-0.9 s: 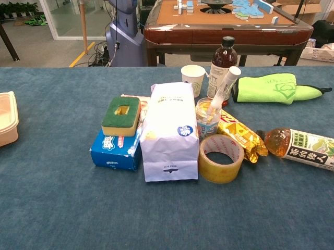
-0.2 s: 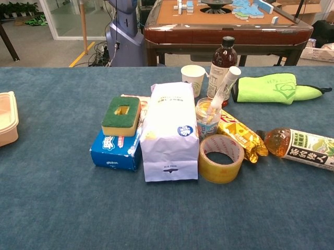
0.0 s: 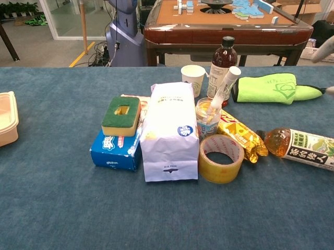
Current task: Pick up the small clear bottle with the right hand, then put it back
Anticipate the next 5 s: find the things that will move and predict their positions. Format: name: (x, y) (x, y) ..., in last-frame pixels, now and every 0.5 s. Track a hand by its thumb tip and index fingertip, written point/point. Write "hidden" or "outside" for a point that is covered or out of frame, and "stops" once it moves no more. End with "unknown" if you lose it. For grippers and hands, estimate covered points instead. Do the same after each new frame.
clear tube bottle with white cap: (219, 101) (219, 101) (214, 99) (201, 97) (201, 97) (200, 96) (209, 83) (238, 57) (280, 43) (296, 52) (314, 60)
right robot hand: (326, 91)/(314, 61) (258, 91)/(250, 70) (220, 97)/(215, 76) (204, 101)/(202, 81) (201, 102)/(201, 84) (200, 102)/(202, 86) (209, 88)/(211, 71) (242, 54)/(243, 39) (285, 36)/(283, 20) (301, 48)/(304, 32) (318, 60)/(320, 43)

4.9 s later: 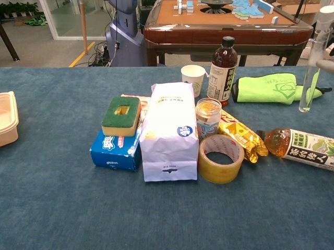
clear tube bottle with white cap: (316, 59) (309, 62) (311, 64) (317, 62) (315, 60) (288, 54) (249, 49) (228, 55) (222, 72) (221, 92) (220, 97)
right robot hand: (317, 64)/(320, 44) (324, 47)/(319, 39) (323, 53)/(319, 42) (327, 55)/(323, 43) (327, 51)/(323, 39) (297, 45)/(295, 32) (255, 41)/(255, 28) (231, 53)/(232, 40) (223, 73)/(224, 60) (223, 93)/(222, 78) (253, 84)/(245, 50)

